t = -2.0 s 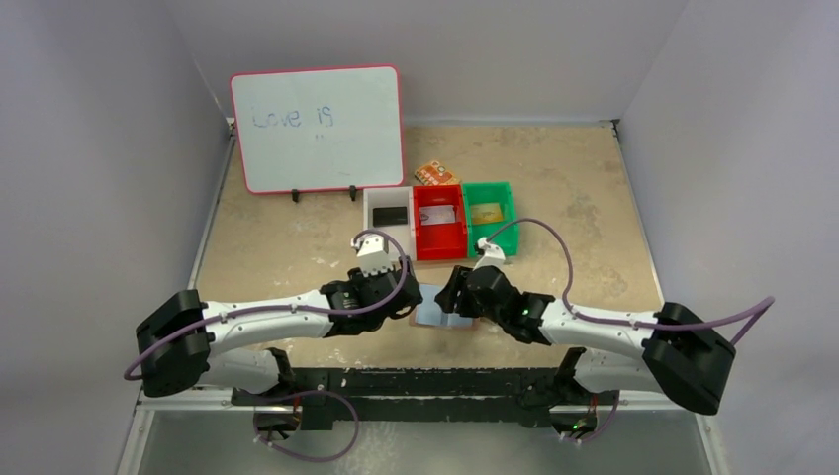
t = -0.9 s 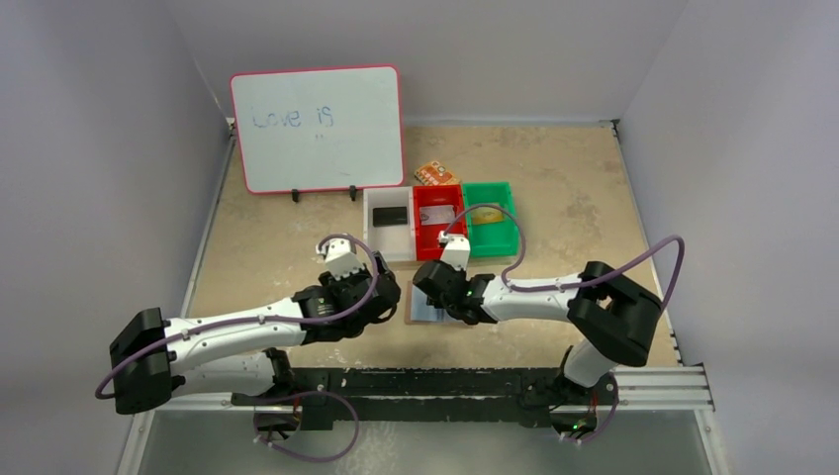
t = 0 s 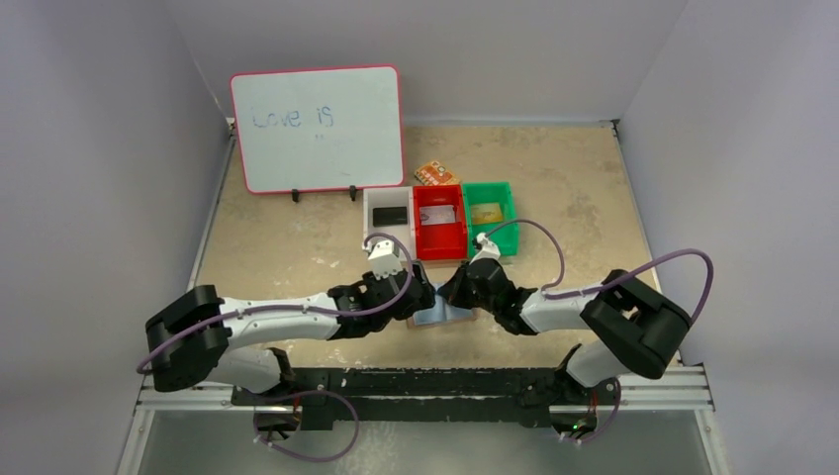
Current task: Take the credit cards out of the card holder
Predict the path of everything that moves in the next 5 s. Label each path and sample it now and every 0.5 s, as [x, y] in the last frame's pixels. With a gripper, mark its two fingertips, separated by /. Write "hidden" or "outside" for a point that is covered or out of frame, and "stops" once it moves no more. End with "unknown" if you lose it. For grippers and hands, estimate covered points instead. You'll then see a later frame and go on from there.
robot's left gripper: [404, 296]/[433, 289] [414, 285]/[441, 278] [416, 279]/[442, 271] [414, 287]/[439, 279] [429, 290]/[451, 283] [438, 291]/[458, 284] [445, 297]/[464, 291] [458, 303]/[477, 298] [459, 301]/[477, 297] [440, 287]/[461, 283] [462, 299]/[477, 296]
robot's right gripper: [438, 290]/[438, 290] [437, 290]/[437, 290] [437, 290]/[437, 290] [437, 290]/[437, 290] [438, 290]/[438, 290] [443, 291]/[448, 292] [475, 292]/[483, 296] [501, 289]/[509, 295] [503, 286]/[510, 292] [479, 277]/[484, 279] [482, 282]/[487, 284]

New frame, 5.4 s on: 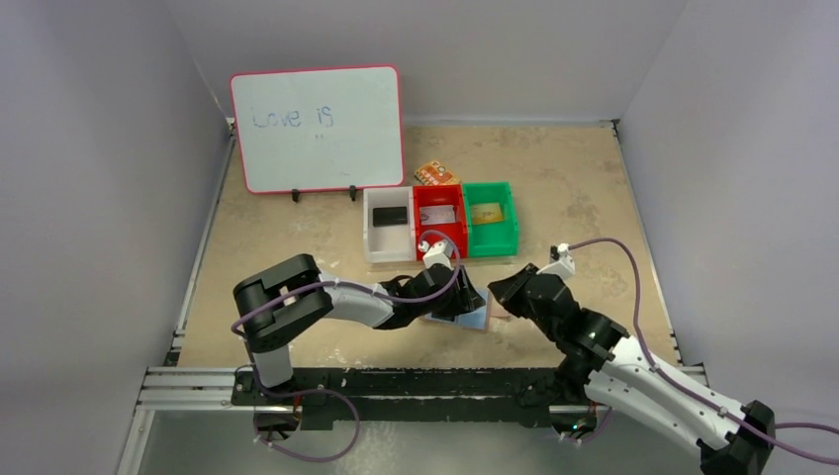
robot's left gripper: [471, 306]/[483, 303] [468, 308]/[479, 305] [465, 311]/[476, 309] [465, 316]/[476, 314] [464, 317]/[475, 316] [450, 312]/[464, 311] [421, 295]/[439, 294] [418, 291]/[435, 292] [423, 298]/[439, 299] [425, 299]/[433, 300] [425, 301]/[431, 300]
robot's right gripper: [490, 284]/[491, 285] [478, 292]/[479, 292] [471, 293]/[471, 293] [474, 289]/[474, 289] [473, 281]/[473, 281] [464, 293]/[465, 293] [459, 287]/[461, 288] [452, 299]/[455, 300] [449, 298]/[451, 299] stops

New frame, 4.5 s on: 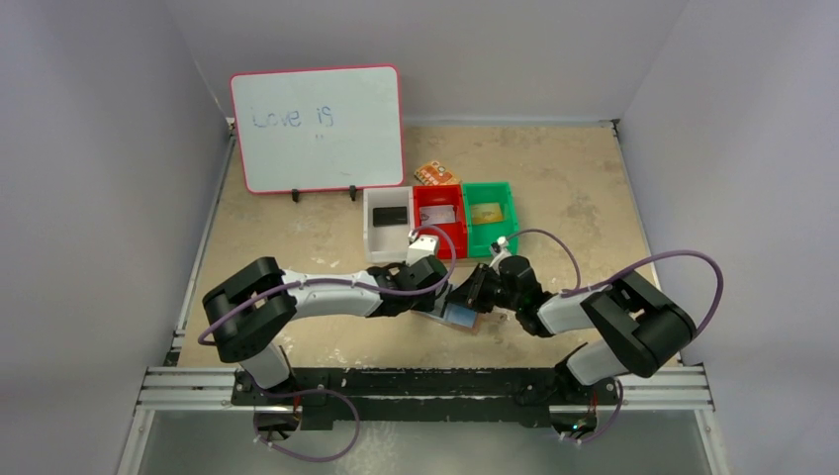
first black credit card: [438, 300] [438, 299] [441, 299] [445, 301] [450, 302] [455, 304] stops
robot's left gripper: [425, 299]/[433, 300] [425, 301]/[431, 300] [429, 303]/[432, 302] [432, 305]/[434, 304] [432, 306]/[432, 306] [430, 307]/[430, 307] [439, 297]/[444, 297] [450, 301]/[451, 301] stops
robot's right gripper: [445, 296]/[447, 297] [446, 296]/[447, 297] [451, 296]/[451, 296] [456, 298]/[456, 298] [460, 298]/[460, 298] [467, 300]/[467, 300] [466, 300]/[466, 300] [470, 299]/[470, 299] [463, 291]/[472, 298] [465, 298]/[470, 302] [464, 299]/[468, 302]

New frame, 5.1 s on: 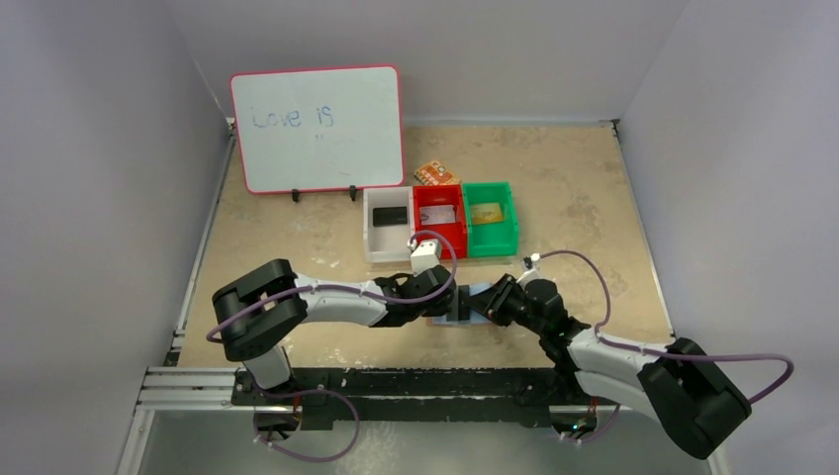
first black credit card: [459, 303] [458, 303] [459, 299] [464, 289] [461, 275] [450, 260] [421, 233] [397, 218] hidden hidden hidden
robot's left gripper: [448, 303]/[448, 303] [446, 303]/[446, 303] [438, 302]/[438, 302] [429, 304]/[430, 304] [398, 280]/[408, 278] [318, 257]/[345, 246] [263, 249]/[290, 233] [255, 250]/[281, 234] stops
robot's right gripper: [464, 300]/[468, 302] [464, 303]/[465, 304] [466, 299]/[466, 299] [474, 288]/[474, 288] [473, 282]/[473, 282] [460, 264]/[460, 264] [427, 233]/[427, 233] [406, 208]/[406, 208] [390, 206]/[390, 206] stops

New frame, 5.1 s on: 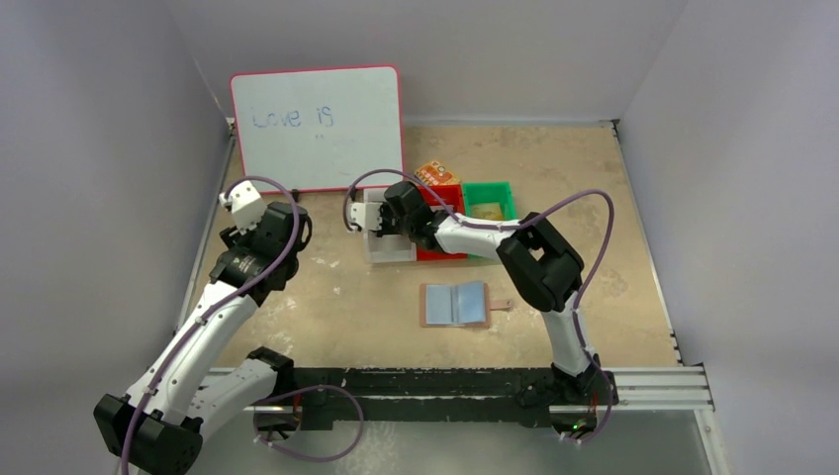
robot's left gripper: [253, 250]/[277, 235] [254, 250]/[279, 235] [255, 250]/[280, 235] [258, 251]/[282, 237] [259, 251]/[283, 238] [260, 251]/[283, 238] [264, 252]/[287, 239] [325, 254]/[344, 245] [404, 276]/[422, 276] [447, 292]/[462, 292] [463, 303]/[469, 304]
robot's right gripper: [388, 210]/[388, 203] [385, 211]/[385, 201] [386, 200]/[392, 185] [426, 271]/[442, 266] [425, 311]/[449, 307] [427, 306]/[438, 304] [432, 300]/[441, 300] [442, 290]/[454, 292] [458, 297]/[470, 299] [468, 303]/[475, 306] [472, 296]/[479, 299]

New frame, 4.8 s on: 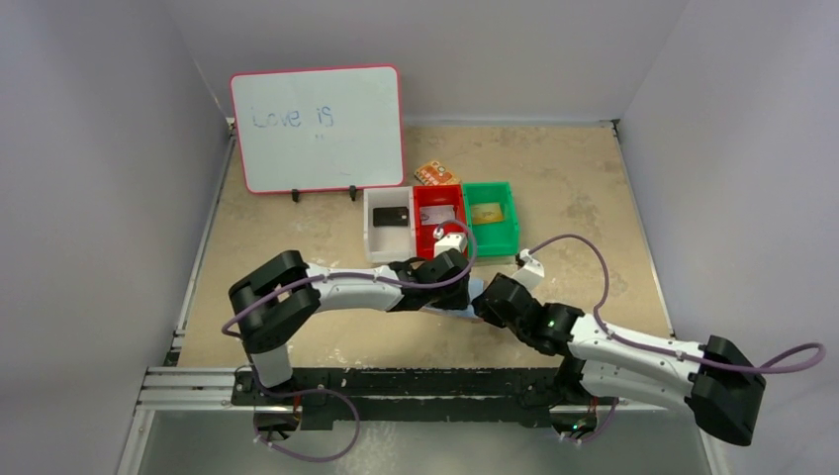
robot's left gripper: [459, 300]/[469, 301] [469, 309]/[474, 310] [437, 284]/[449, 284] [377, 281]/[405, 273] [375, 278]/[401, 269] [384, 281]/[409, 273] [394, 285]/[417, 279] [376, 272]/[400, 263] [405, 292]/[420, 288] [427, 298]/[432, 297] [428, 298]/[432, 297]
robot's right gripper: [472, 300]/[479, 303] [478, 295]/[484, 298] [470, 284]/[480, 288] [442, 281]/[471, 289] [425, 286]/[454, 290] [440, 284]/[457, 289] [444, 286]/[456, 289] [434, 284]/[446, 285] [435, 288]/[445, 289] [440, 296]/[446, 297] [444, 300]/[447, 300]

